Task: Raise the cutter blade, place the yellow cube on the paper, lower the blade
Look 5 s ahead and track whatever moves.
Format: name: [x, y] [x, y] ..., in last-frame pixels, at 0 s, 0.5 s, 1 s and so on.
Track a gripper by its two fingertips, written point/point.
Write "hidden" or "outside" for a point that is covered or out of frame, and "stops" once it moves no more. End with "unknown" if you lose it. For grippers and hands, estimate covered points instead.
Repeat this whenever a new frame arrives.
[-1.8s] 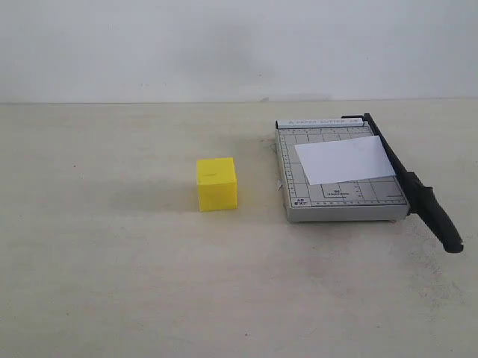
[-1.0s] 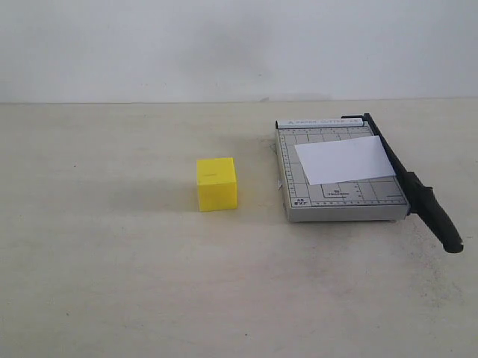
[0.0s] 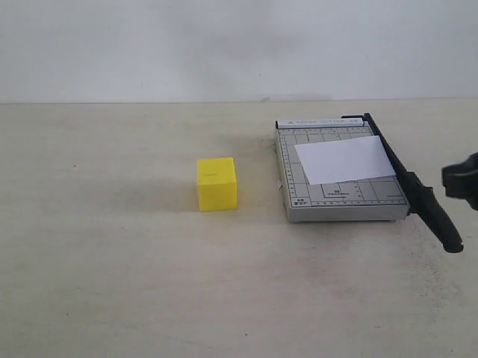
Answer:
black cutter blade arm: [418, 189] [418, 189] [418, 189] [420, 185] [428, 145] [429, 137] [430, 132] stops
robot's right gripper: [455, 170]/outside [422, 224]/[471, 224] [423, 229]/[471, 230] [432, 232]/[447, 232] [440, 144]/[459, 144] [445, 119]/[464, 120] [438, 102]/outside outside outside outside outside

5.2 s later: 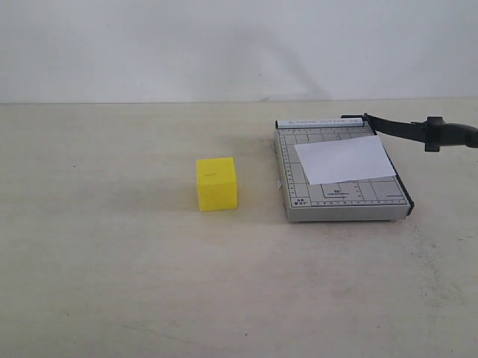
white paper sheet: [345, 160] [345, 160] [345, 160] [347, 159] [348, 158] [355, 159] [363, 161] [371, 161] stops
robot's left gripper: outside [107, 137]/[110, 137] [185, 70]/[188, 70] [323, 134]/[326, 136] [330, 164]/[333, 165] [336, 161]/[338, 162] [346, 166]/[349, 168] [357, 170]/[359, 171] [370, 128]/[373, 129] [265, 133]/[268, 133] [190, 166]/[193, 166]

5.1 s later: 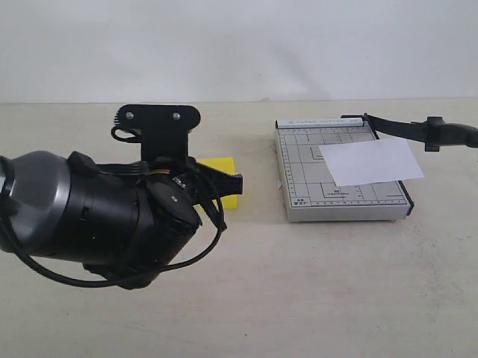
white paper sheet: [371, 161] [371, 161] [371, 161] [371, 161] [371, 161] [371, 161] [371, 161] [371, 161] [370, 162] [363, 160] [358, 156]
yellow cube: [217, 184] [217, 184] [217, 184] [219, 184] [225, 183] [319, 150] [362, 131] [363, 139] [358, 148] [352, 149] [347, 147]
robot's left gripper: [195, 162]/[200, 163] [200, 169]/[270, 171] [214, 160]/[276, 170] [211, 169]/[269, 176] [223, 166]/[261, 173] [335, 136]/[375, 164] [379, 101]/[416, 125] [372, 113]/[404, 140] [369, 120]/[401, 152] [359, 62]/[406, 96] [438, 30]/[448, 34]

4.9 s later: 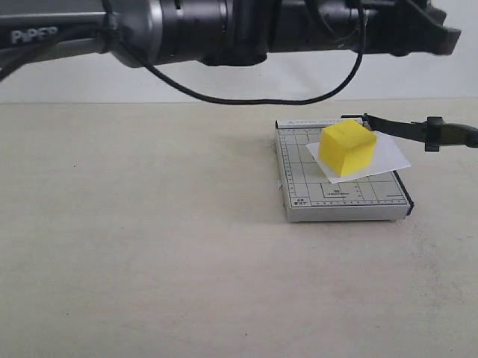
black cutter blade arm: [430, 132] [430, 132] [430, 132] [430, 132] [430, 132] [430, 132] [430, 132] [430, 132] [431, 133] [429, 143] [423, 170]
robot's left gripper: [432, 4]/[466, 14] [339, 121]/[342, 124] [40, 86]/[44, 89] outside outside outside outside outside outside stops
robot's right gripper: outside outside outside outside outside outside [457, 77]/[458, 77] [477, 86]/outside [454, 124]/outside [454, 145]/[472, 145] [439, 194]/[457, 194]

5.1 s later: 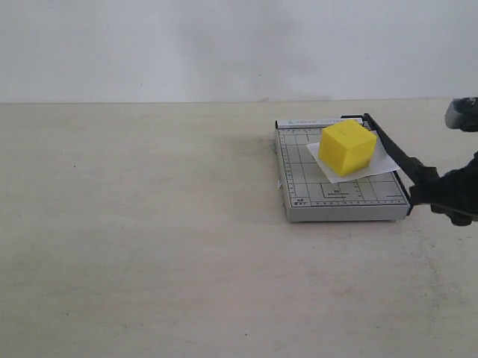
black cutter blade arm: [421, 175] [419, 186] stops
robot's right gripper: [433, 205]/[451, 204] [426, 227]/[443, 227] [418, 237]/[463, 234] outside outside stops

